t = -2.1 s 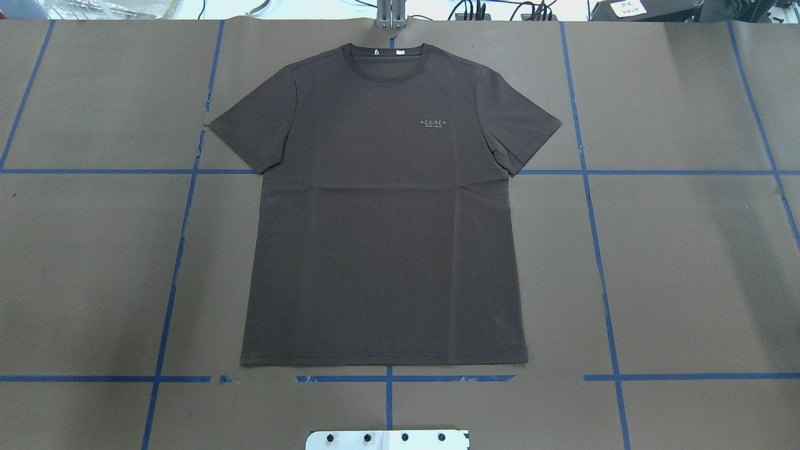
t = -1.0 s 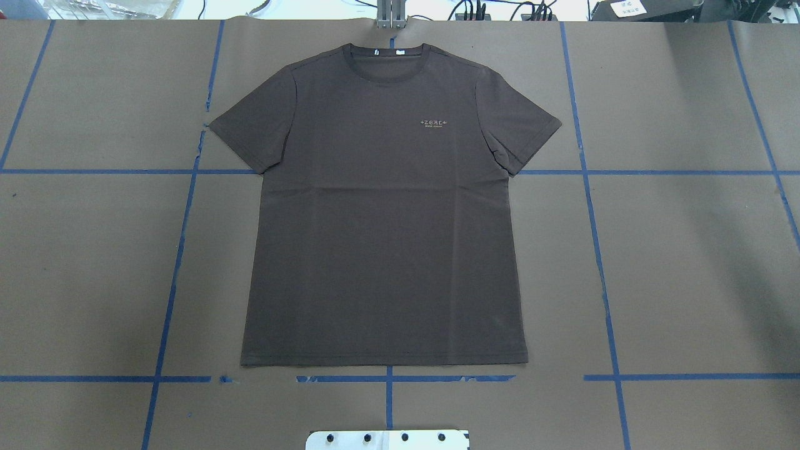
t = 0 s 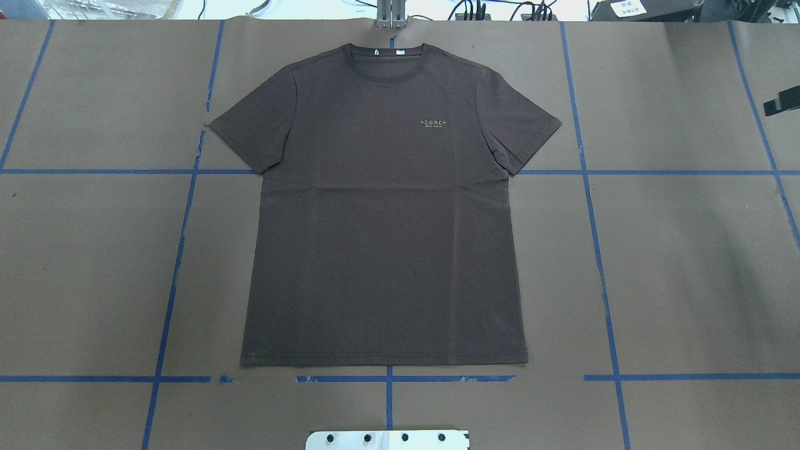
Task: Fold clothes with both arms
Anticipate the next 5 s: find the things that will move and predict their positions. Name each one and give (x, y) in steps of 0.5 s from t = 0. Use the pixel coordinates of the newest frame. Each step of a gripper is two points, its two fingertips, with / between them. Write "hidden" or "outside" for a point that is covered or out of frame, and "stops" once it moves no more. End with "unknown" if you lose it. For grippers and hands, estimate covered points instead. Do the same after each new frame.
robot's right gripper: (767, 110)/outside (681, 111)/(724, 105) (621, 82)/(661, 79) (578, 85)/(610, 84) (548, 110)/(576, 111) (546, 117)/(572, 118) (542, 118)/(568, 118) (540, 120)/(565, 120) (541, 123)/(565, 123) (542, 121)/(561, 122) (536, 113)/(541, 113)

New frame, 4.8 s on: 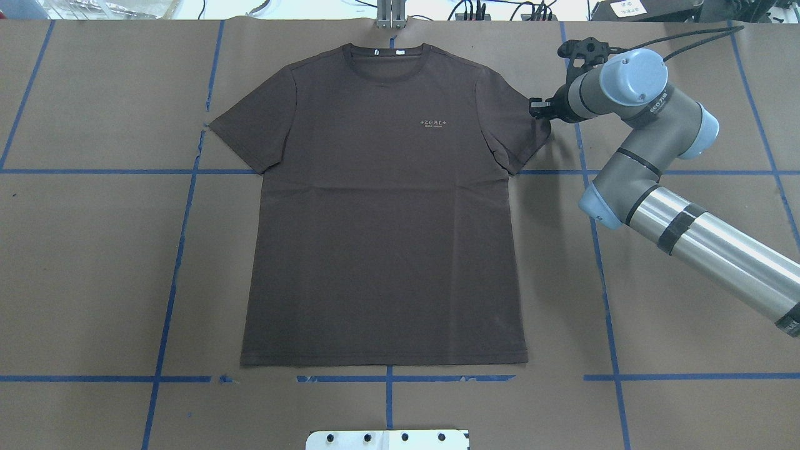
robot's left gripper: outside outside outside outside outside outside/(28, 76) (126, 86)/(161, 87) (194, 108)/(219, 105) (208, 120)/(230, 119) stops
robot's right gripper: (536, 115)/(548, 116) (535, 111)/(536, 111) (498, 97)/(499, 97) (446, 106)/(447, 106) (438, 102)/(463, 105) (508, 55)/(554, 54) (609, 52)/(653, 45) (622, 55)/(666, 48) (624, 56)/(668, 50) stops

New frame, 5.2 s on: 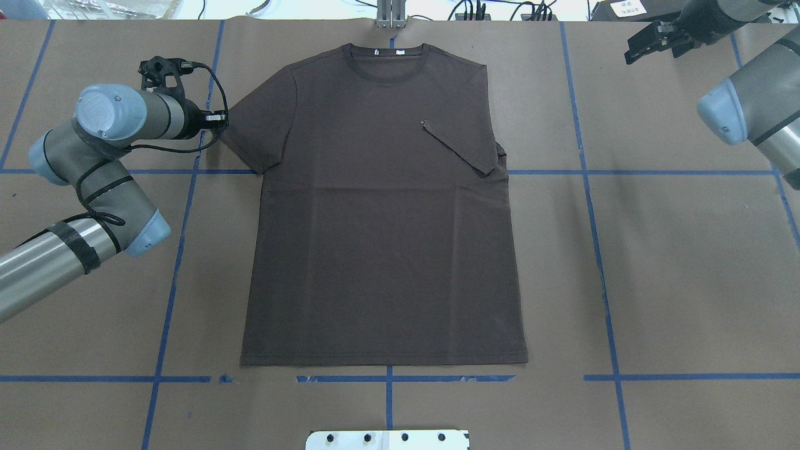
robot's left gripper: (210, 124)/(227, 123) (224, 120)/(225, 120) (266, 107)/(267, 107) (310, 119)/(311, 119) (308, 122)/(323, 120) (281, 145)/(324, 143) (267, 235)/(312, 232) (239, 334)/(285, 329) (238, 377)/(276, 369) (239, 374)/(274, 369) (239, 370)/(272, 367)
robot's right gripper: (627, 60)/(671, 53) (628, 61)/(672, 54) (629, 61)/(673, 55) (629, 61)/(673, 55) (626, 60)/(670, 55) (558, 118)/(604, 119) (516, 249)/(564, 254) (516, 327)/(564, 333) stops

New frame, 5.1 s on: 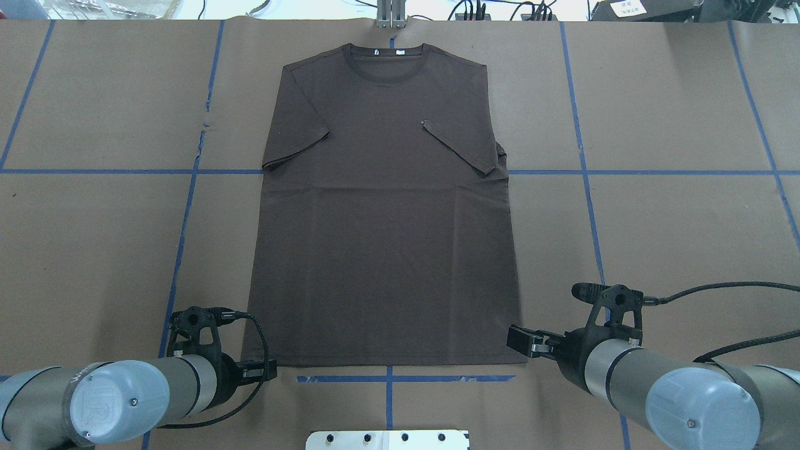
robot's left gripper: (239, 370)/(272, 367) (239, 361)/(270, 359) (238, 359)/(269, 357) (246, 359)/(274, 357) (264, 356)/(265, 356) (265, 353)/(266, 353) (268, 353)/(269, 353) stops
robot's right gripper: (513, 330)/(562, 337) (512, 330)/(562, 336) (513, 330)/(562, 336) (513, 330)/(562, 336) (513, 329)/(562, 336) (510, 335)/(553, 345) (506, 350)/(534, 359) (507, 352)/(535, 361) (509, 353)/(535, 361) (521, 350)/(523, 350) (521, 341)/(522, 342)

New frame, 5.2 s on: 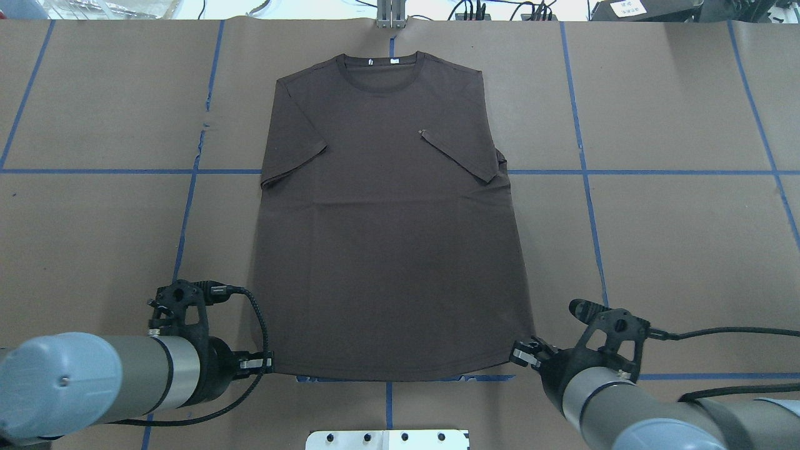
dark brown T-shirt: (389, 224) (384, 220) (379, 216) (375, 203) stops
robot's left gripper: (265, 363)/(267, 363) (220, 384)/(222, 384) (237, 246)/(238, 246) (238, 161)/(239, 161) (258, 146)/(259, 146) (260, 148)/(262, 148) (260, 146)/(267, 147) (225, 171)/(265, 175) (228, 241)/(270, 242) (240, 263)/(272, 263) (255, 266)/(257, 266)
robot's right gripper: (534, 344)/(535, 344) (573, 359)/(574, 360) (532, 271)/(534, 271) (513, 166)/(514, 166) (495, 135)/(496, 135) (492, 138)/(493, 138) (490, 137)/(501, 141) (476, 126)/(518, 135) stops

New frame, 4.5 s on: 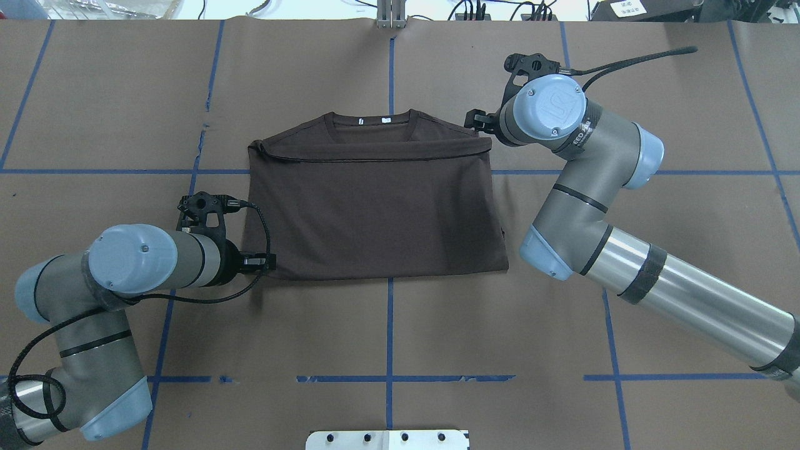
dark brown T-shirt: (374, 199) (374, 199) (372, 199) (347, 185) (321, 162) (314, 151) stops
robot's left gripper: (240, 263)/(272, 263) (255, 266)/(257, 266) (245, 256)/(246, 256) (200, 167)/(201, 167) (212, 92)/(213, 92) (212, 63)/(218, 64) (183, 52)/(219, 62) stops
robot's right gripper: (479, 127)/(522, 136) (480, 127)/(523, 136) (481, 128)/(524, 136) (482, 128)/(526, 137) (482, 128)/(525, 137) (473, 128)/(516, 137) (428, 123)/(468, 136) (402, 140)/(436, 151) (401, 158)/(429, 167) (407, 163)/(421, 168) (412, 164)/(413, 164)

